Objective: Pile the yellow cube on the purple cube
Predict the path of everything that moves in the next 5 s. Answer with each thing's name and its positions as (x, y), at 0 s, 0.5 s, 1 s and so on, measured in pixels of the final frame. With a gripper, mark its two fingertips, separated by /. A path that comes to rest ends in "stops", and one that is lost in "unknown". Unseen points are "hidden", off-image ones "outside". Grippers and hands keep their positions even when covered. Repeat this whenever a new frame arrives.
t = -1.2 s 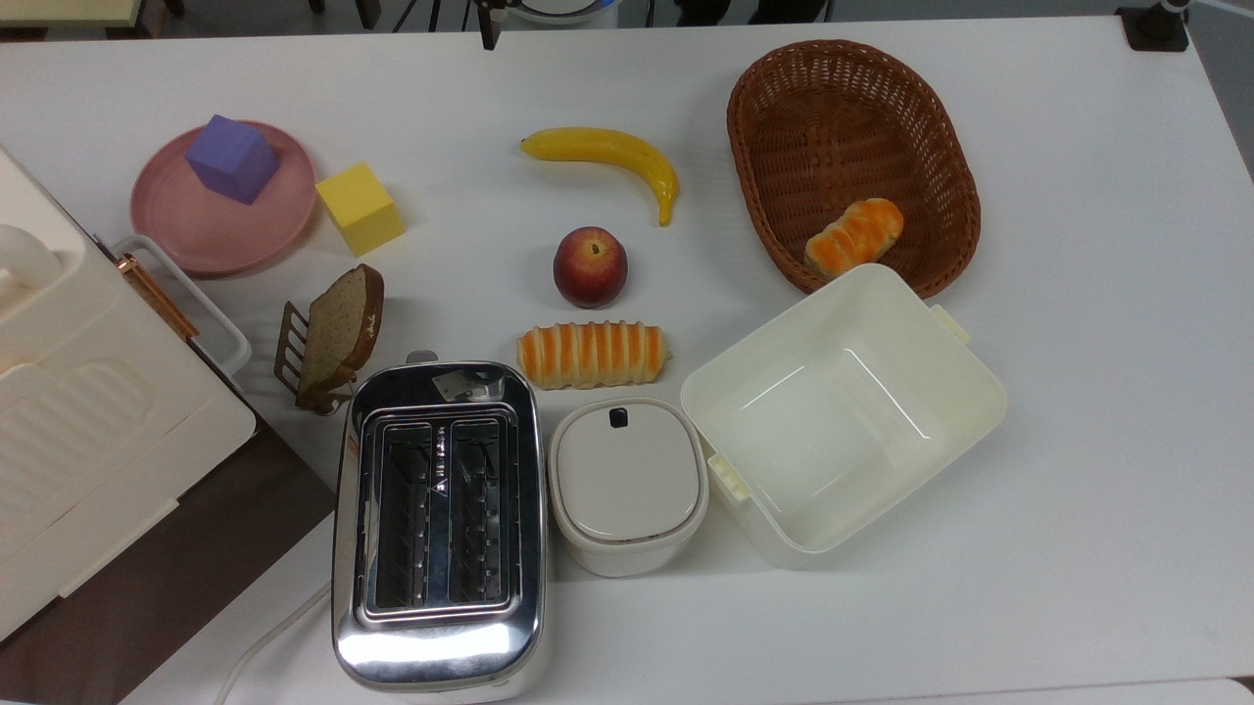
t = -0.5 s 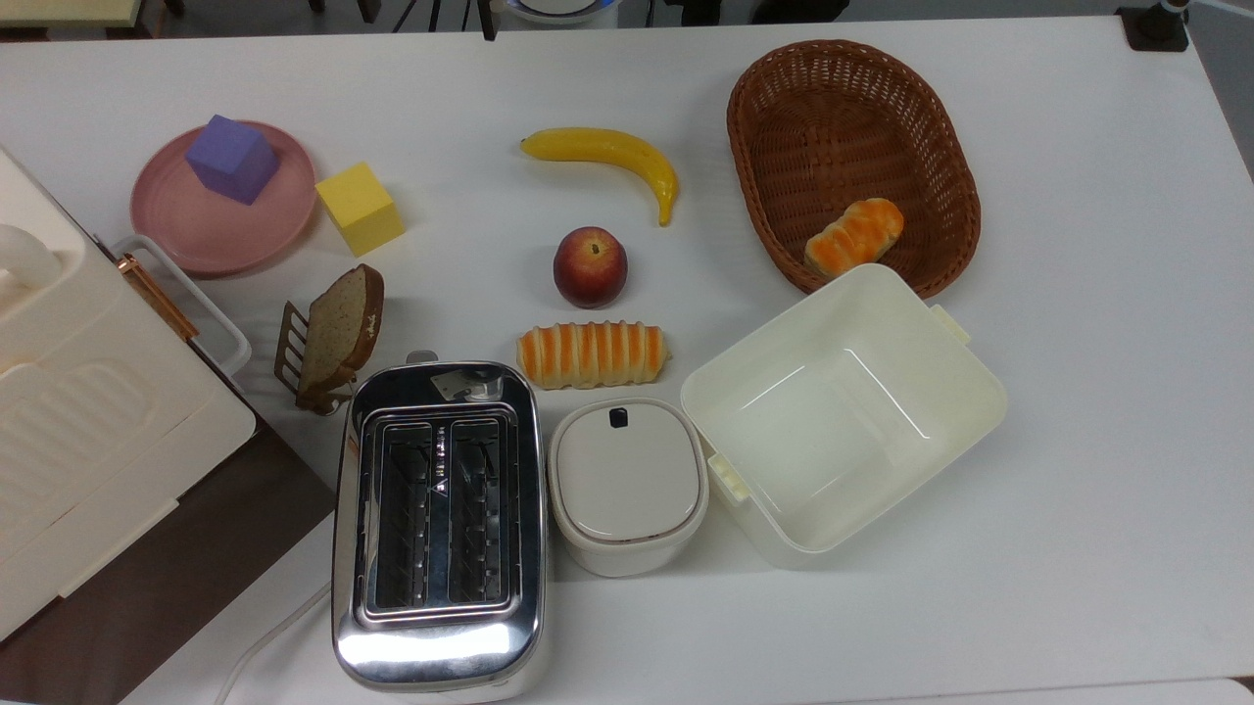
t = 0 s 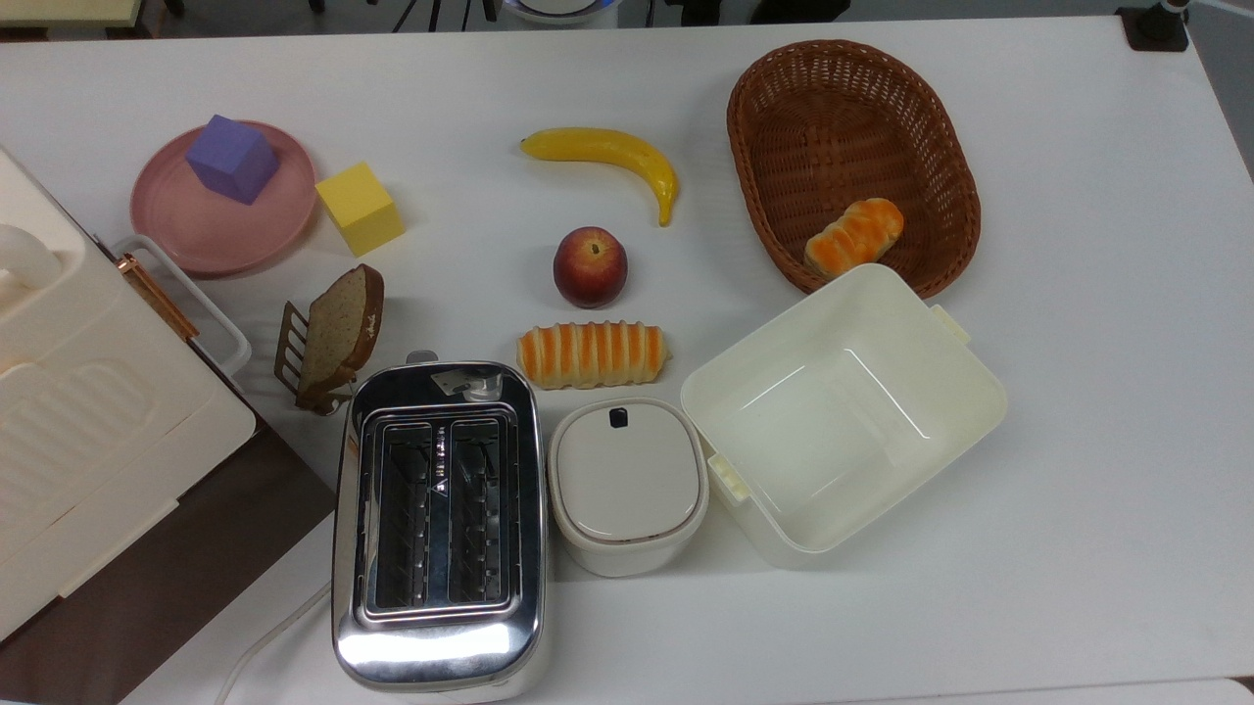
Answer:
yellow cube: (361, 208) (361, 208) (361, 208) (361, 208) (361, 208) (360, 207) (357, 204) (348, 199) (322, 178) (259, 114) (193, 68)
gripper: outside/(487, 11) (378, 29)/(469, 60) (347, 108)/(408, 157) (308, 121)/(350, 180) (320, 142)/(358, 202) (319, 156)/(360, 217) (319, 162)/(362, 222) (324, 186)/(353, 224) (297, 164)/(325, 201) (216, 86)/(243, 123) (151, 46)/(187, 79)

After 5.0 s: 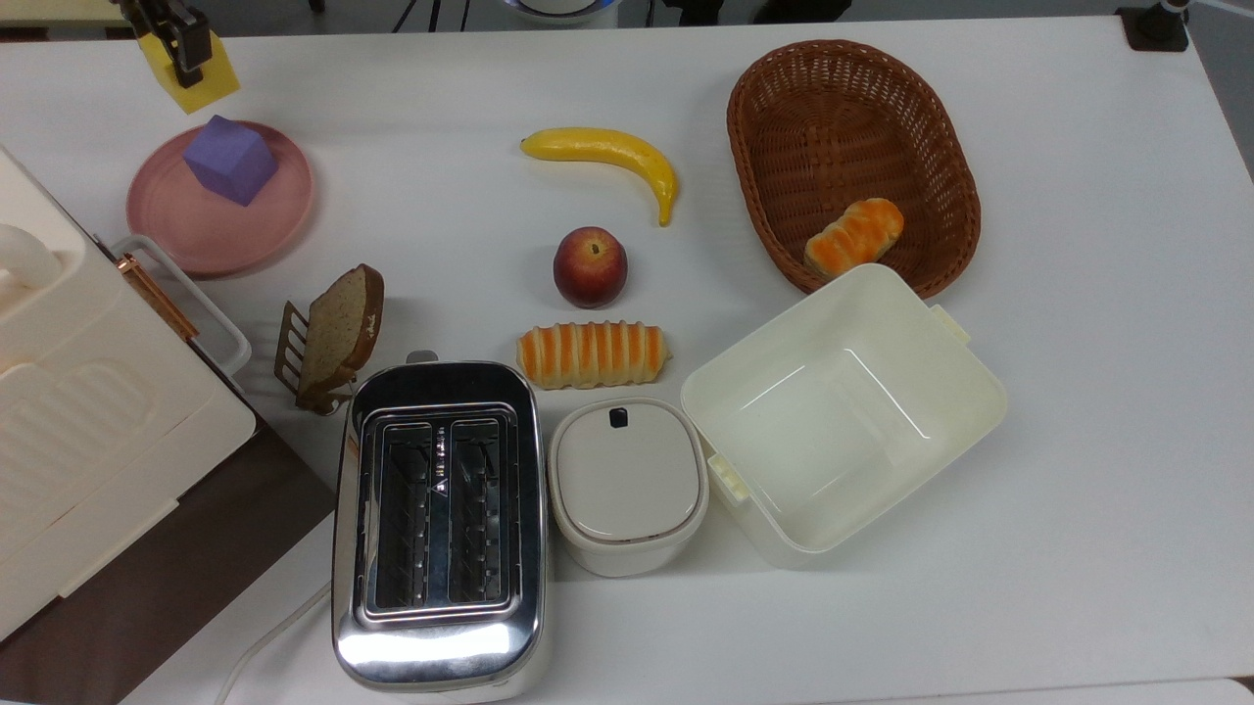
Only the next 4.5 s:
yellow cube: (188, 65) (210, 98) (212, 109) (212, 116) stops
gripper: (152, 47)/(188, 80) (175, 89)/(215, 114) (174, 99)/(214, 125) (176, 104)/(216, 130) (164, 93)/(227, 133) (163, 93)/(226, 134) (169, 52)/(239, 95) outside/(452, 27) (460, 11)/(569, 33) (430, 6)/(539, 31)

